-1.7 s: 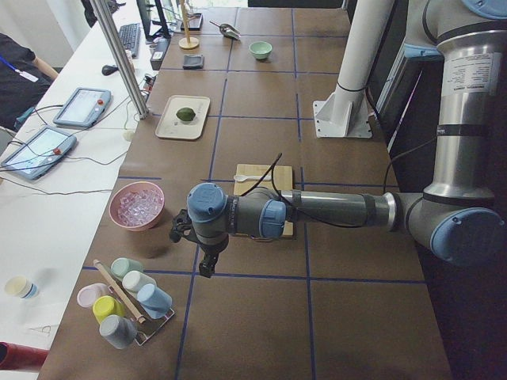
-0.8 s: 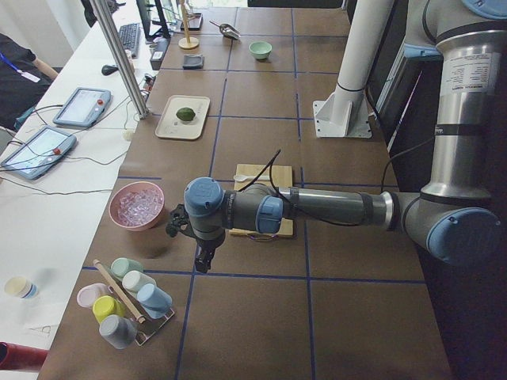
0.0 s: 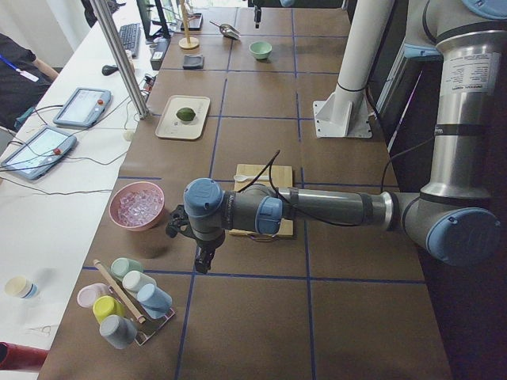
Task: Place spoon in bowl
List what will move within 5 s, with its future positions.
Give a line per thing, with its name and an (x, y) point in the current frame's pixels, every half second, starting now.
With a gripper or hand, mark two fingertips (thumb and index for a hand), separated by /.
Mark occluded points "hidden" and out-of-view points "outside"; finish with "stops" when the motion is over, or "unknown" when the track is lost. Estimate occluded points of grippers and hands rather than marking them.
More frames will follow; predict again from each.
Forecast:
green bowl: (261, 51) (261, 51) (258, 52) (254, 53) (250, 56) (250, 80) (250, 104) (253, 111) stops
robot's left gripper: (208, 268)/(219, 241) (208, 267)/(219, 240) (209, 269)/(220, 242) (210, 269)/(221, 242) (210, 269)/(221, 242) (209, 268)/(221, 241) (208, 267)/(220, 240) (209, 267)/(220, 240) (208, 266)/(220, 240) (198, 259)/(213, 234) (201, 248)/(213, 222)
robot's right gripper: (258, 31)/(257, 24) (262, 46)/(261, 40) (264, 50)/(264, 47) (265, 49)/(265, 49) (253, 55)/(253, 55) (250, 79)/(250, 79) (256, 103)/(257, 103) (260, 108)/(260, 107) (255, 103)/(257, 99) (238, 69)/(241, 61) (233, 33)/(231, 26)

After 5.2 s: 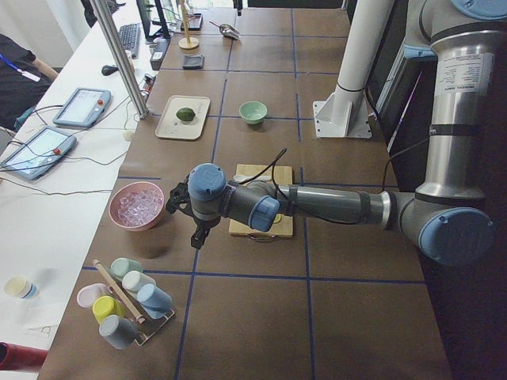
white spoon: (251, 178) (251, 178) (251, 178) (251, 178) (251, 178) (251, 178) (251, 178) (251, 178) (250, 160) (248, 142) (253, 125)
robot's left gripper: (202, 243)/(214, 218) (212, 212)/(222, 190) (240, 181)/(242, 163) (252, 183)/(253, 166) (252, 186)/(253, 171) (253, 185)/(254, 172) (256, 185)/(256, 174) (256, 182)/(257, 178) (256, 178)/(256, 175) (252, 153)/(253, 150) (257, 125)/(258, 122)
robot's right gripper: (240, 20)/(236, 13) (261, 2)/outside (264, 0)/outside stops

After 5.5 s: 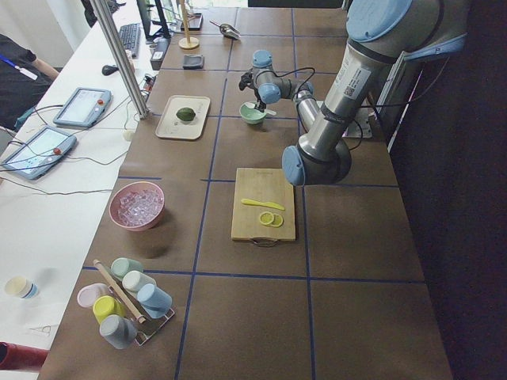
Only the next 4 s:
hand on the right: outside outside outside outside outside outside outside (39, 56)/(45, 63) (46, 64)/(49, 72)
robot's left gripper: (262, 113)/(264, 111) (263, 115)/(268, 105) (250, 126)/(258, 113) (228, 154)/(236, 140) (210, 210)/(220, 192) (209, 279)/(219, 252) stops

